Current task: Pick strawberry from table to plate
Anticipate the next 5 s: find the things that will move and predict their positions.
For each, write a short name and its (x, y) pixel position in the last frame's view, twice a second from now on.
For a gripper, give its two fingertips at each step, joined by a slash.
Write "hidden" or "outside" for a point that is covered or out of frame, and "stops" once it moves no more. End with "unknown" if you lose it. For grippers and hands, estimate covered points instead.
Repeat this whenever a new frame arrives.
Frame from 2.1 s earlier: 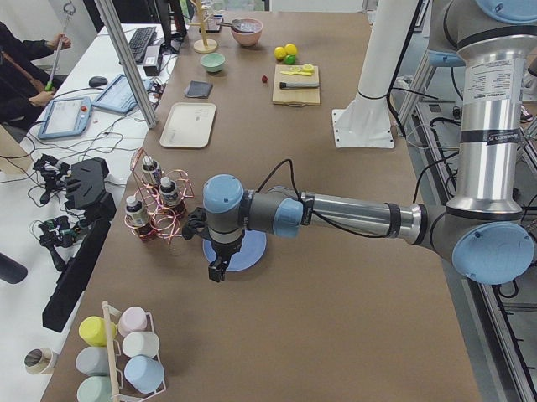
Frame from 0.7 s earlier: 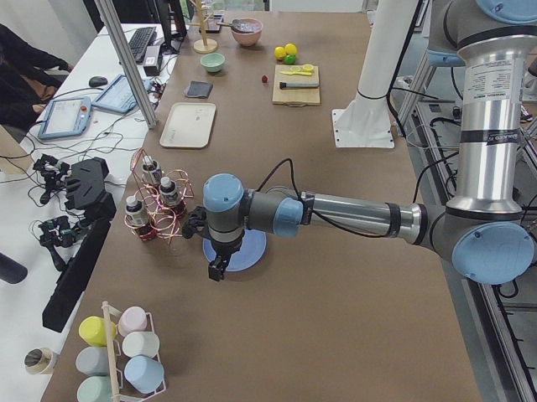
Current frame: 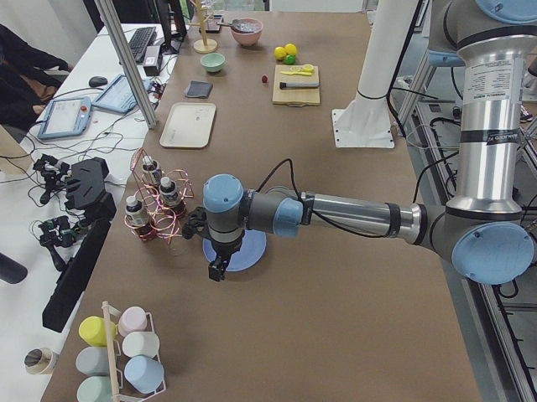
robot's left gripper: (221, 277)/(236, 251) (221, 277)/(236, 251) (221, 276)/(236, 250) (221, 276)/(235, 250) (217, 270)/(234, 246) (218, 267)/(235, 243) (214, 267)/(227, 241) (201, 267)/(213, 242) (207, 273)/(218, 250) (211, 278)/(222, 255) (217, 280)/(227, 258)
robot's right gripper: (266, 2)/outside (265, 1)/outside (265, 1)/outside (264, 1)/outside outside (257, 1)/outside (252, 13)/(252, 7) (250, 28)/(252, 22) (251, 36)/(254, 30) (251, 43)/(254, 37) (251, 48)/(255, 41)

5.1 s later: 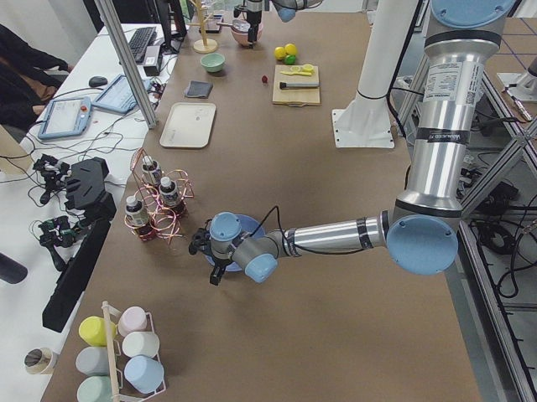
blue plate: (235, 244) (236, 242) (238, 226) (241, 199) (245, 171) (250, 142) (255, 116) (260, 117) (266, 118) (268, 120) (267, 124)
robot's left gripper: (217, 280)/(228, 258) (221, 277)/(229, 260) (230, 262)/(232, 258) (231, 227)/(231, 226) (230, 186)/(230, 185) (240, 157)/(240, 156) (254, 136)/(254, 135) (262, 131)/(262, 131) (266, 132)/(266, 132) (266, 133)/(266, 132) (264, 137)/(265, 124)
robot's right gripper: (251, 48)/(255, 41) (251, 50)/(254, 43) (250, 50)/(254, 43) (250, 50)/(253, 43) (249, 54)/(252, 46) (255, 66)/(257, 58) (263, 77)/(264, 68) (265, 80)/(266, 71) (264, 82)/(265, 73) (263, 82)/(263, 79) (259, 79)/(259, 76)

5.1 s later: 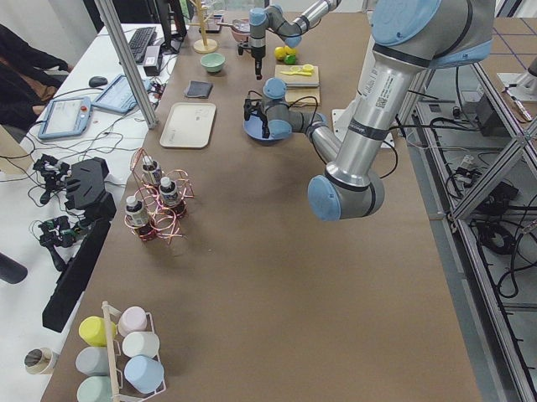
red strawberry: (258, 78) (256, 81) (258, 88) (267, 104) (267, 116) (267, 123) stops
robot's left gripper: (264, 138)/(264, 124) (249, 153)/(255, 136) (226, 175)/(239, 161) (224, 201)/(235, 184) (222, 229)/(235, 210) (225, 245)/(238, 224) (227, 251)/(240, 229) (234, 274)/(249, 250) (241, 287)/(254, 261) (237, 278)/(248, 250) (238, 283)/(249, 255)
robot's right gripper: (258, 79)/(258, 76) (253, 78)/(254, 75) (256, 91)/(257, 88) (266, 106)/(267, 103) (265, 118)/(266, 114) (264, 126)/(265, 122) (266, 126)/(267, 119) (265, 98)/(267, 88) (259, 51)/(258, 41) (261, 15)/(259, 6) (266, 4)/outside

